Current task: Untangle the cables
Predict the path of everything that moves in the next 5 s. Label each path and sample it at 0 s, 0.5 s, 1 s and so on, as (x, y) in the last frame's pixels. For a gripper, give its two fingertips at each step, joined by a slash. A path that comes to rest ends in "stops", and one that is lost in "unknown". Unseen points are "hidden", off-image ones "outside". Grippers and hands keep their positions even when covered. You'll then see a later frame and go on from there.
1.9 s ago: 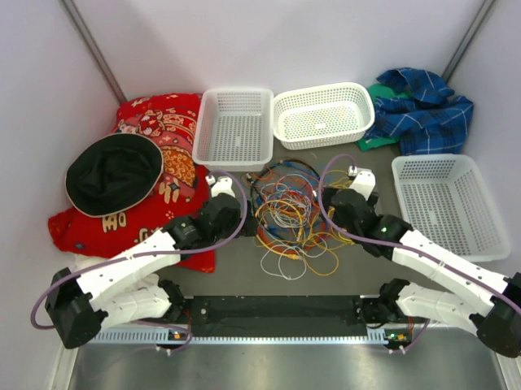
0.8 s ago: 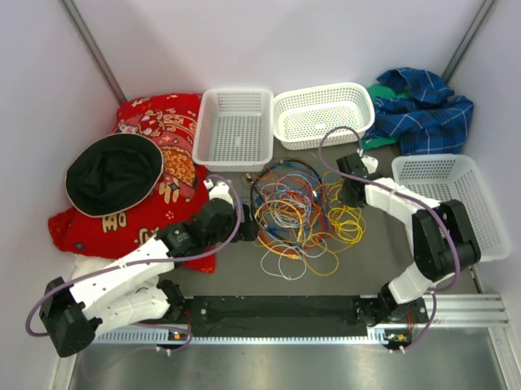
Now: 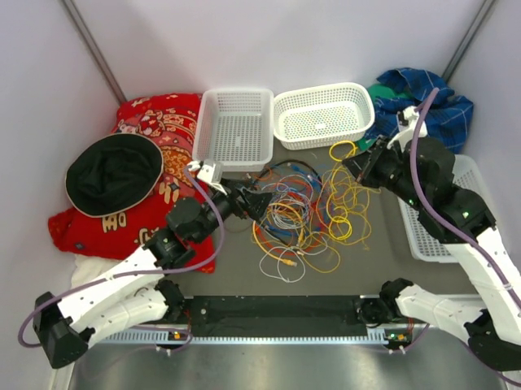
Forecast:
thick yellow cable: (342, 197) (339, 201) (338, 202) (351, 225) (350, 228) (350, 228) (350, 228) (350, 228) (349, 227) (344, 218) (340, 199)
short thin yellow wire: (350, 184) (345, 192) (343, 192) (309, 143) (254, 127) (231, 120) (226, 134) hidden (226, 134) stops
robot's left gripper: (252, 182)/(275, 191) (288, 176)/(305, 195) (320, 188)/(321, 190) (295, 150)/(295, 150) (247, 106)/(247, 106) (225, 102)/(225, 102) (214, 118)/(238, 109) (247, 157)/(274, 158) (232, 211)/(259, 212) (226, 211)/(253, 212) (242, 198)/(266, 203)
robot's right gripper: (345, 160)/(345, 160) (332, 170)/(332, 170) (330, 172)/(330, 172) (328, 177)/(353, 181) (338, 189)/(364, 194) (330, 189)/(359, 192) (326, 187)/(355, 189) (332, 209)/(360, 215) (339, 226)/(366, 232) (346, 224)/(346, 224) (340, 179)/(340, 179)

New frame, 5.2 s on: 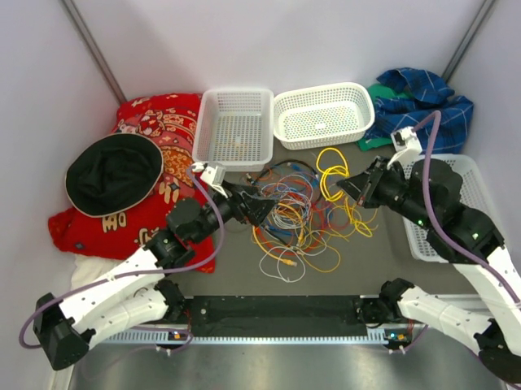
thick yellow cable: (339, 186) (330, 193) (327, 194) (324, 195) (312, 195) (299, 197) (302, 191) (304, 189) (304, 187) (303, 177) (305, 179)
robot's left gripper: (258, 188)/(278, 198) (288, 171)/(298, 187) (310, 180)/(315, 194) (319, 197)/(319, 197) (305, 194)/(305, 194) (289, 170)/(289, 170) (302, 170)/(302, 170) (303, 172)/(303, 172) (302, 163)/(302, 163) (301, 157)/(301, 157) (303, 158)/(303, 158)
robot's right gripper: (339, 182)/(339, 182) (332, 194)/(332, 194) (329, 197)/(329, 197) (327, 198)/(327, 198) (328, 196)/(332, 196) (330, 193)/(355, 196) (311, 172)/(334, 172) (300, 169)/(321, 169) (305, 191)/(310, 190) (319, 193)/(336, 190) (309, 186)/(315, 185)

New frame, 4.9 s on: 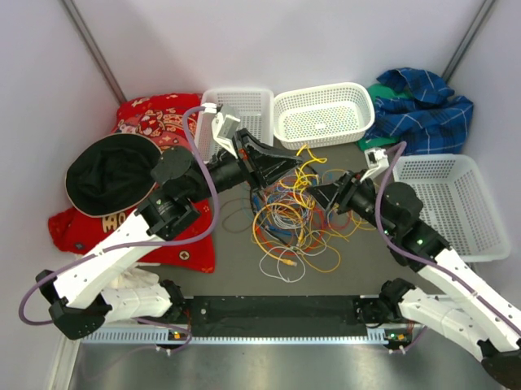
thick yellow cable: (304, 179) (307, 172) (292, 146) (277, 128) (246, 100) (226, 99) (240, 120) (244, 128) stops
robot's left gripper: (303, 158)/(303, 158) (290, 143)/(290, 143) (250, 78)/(250, 78) (244, 60)/(244, 60) (229, 39)/(229, 39) (211, 34)/(211, 34) (225, 64)/(236, 60) (214, 78)/(237, 71) (261, 199)/(283, 202) (240, 208)/(263, 210) (237, 211)/(260, 212)
robot's right gripper: (308, 187)/(319, 185) (328, 190)/(328, 190) (338, 225)/(338, 225) (325, 217)/(348, 222) (333, 199)/(356, 201) (335, 198)/(361, 198) (324, 199)/(350, 199) (326, 198)/(354, 201) (341, 203)/(366, 216) (343, 191)/(363, 207) (348, 184)/(348, 185)

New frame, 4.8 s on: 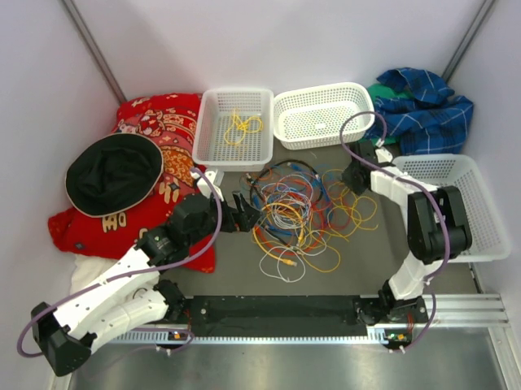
thin yellow wire: (348, 197) (345, 192) (346, 178) (341, 175) (335, 180) (324, 178) (248, 91) (238, 102) (240, 125) (240, 131) (240, 131)
robot's left gripper: (237, 211)/(261, 212) (238, 211)/(262, 212) (253, 186)/(274, 193) (287, 168)/(301, 187) (321, 172)/(327, 185) (312, 165)/(312, 165) (243, 62)/(243, 62) (230, 59)/(230, 59) (225, 98)/(249, 92) (255, 147)/(278, 150) (231, 209)/(253, 210)
robot's right gripper: (344, 181)/(352, 188) (353, 178)/(353, 178) (349, 160)/(349, 160) (331, 166)/(331, 166) (321, 172)/(321, 172) (322, 167)/(343, 174) (340, 168)/(364, 175) (343, 171)/(370, 177) (332, 183)/(361, 188) (327, 209)/(354, 215) (307, 205)/(331, 211)

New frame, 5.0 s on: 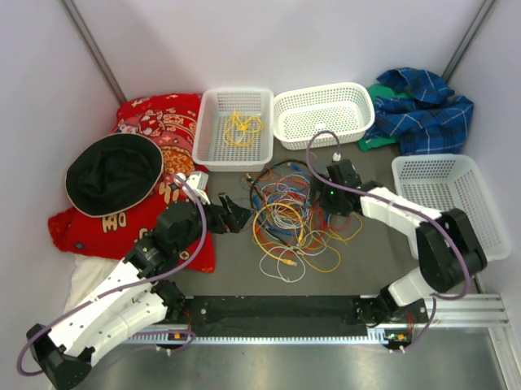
thin red wire: (291, 195) (291, 195) (305, 163) (318, 178) (323, 184) (322, 180) (318, 169) (304, 142) (305, 142) (305, 142) (316, 144)
robot's left gripper: (230, 210)/(252, 211) (228, 218)/(251, 218) (231, 206)/(255, 207) (252, 166)/(274, 173) (285, 159)/(301, 169) (308, 162)/(317, 171) (312, 159)/(312, 159) (292, 110)/(292, 110) (293, 112)/(293, 112) (293, 110)/(293, 110) (267, 127)/(279, 133)
robot's right gripper: (306, 204)/(329, 210) (297, 203)/(298, 203) (319, 157)/(319, 157) (335, 184)/(335, 184) (335, 187)/(335, 187) (334, 188)/(334, 188) (326, 190)/(351, 187) (328, 180)/(350, 177) (309, 180)/(326, 176) (300, 182)/(305, 180) (324, 151)/(324, 151)

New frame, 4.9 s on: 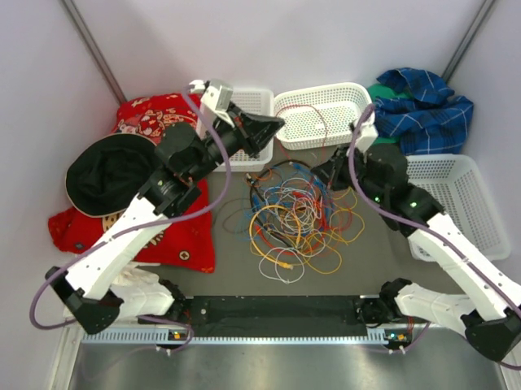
thin red wire: (304, 145) (370, 142) (382, 152) (384, 159) (372, 164) (362, 169) (355, 169) (348, 159) (341, 149) (336, 156) (341, 164)
robot's left gripper: (282, 119)/(283, 120) (230, 174)/(256, 180) (230, 192)/(254, 198) (284, 179)/(299, 200) (324, 152)/(339, 180) (349, 164)/(358, 191) (359, 180)/(359, 180) (350, 107)/(350, 107) (344, 96)/(344, 96) (345, 120)/(345, 120) (336, 131)/(337, 131)
robot's right gripper: (312, 169)/(312, 169) (393, 103)/(393, 103) (447, 75)/(447, 75) (415, 99)/(415, 99) (382, 124)/(382, 124) (387, 131)/(387, 131) (374, 138)/(374, 138) (376, 161)/(402, 166) (347, 155)/(368, 153) (330, 137)/(343, 136) (332, 138)/(332, 138)

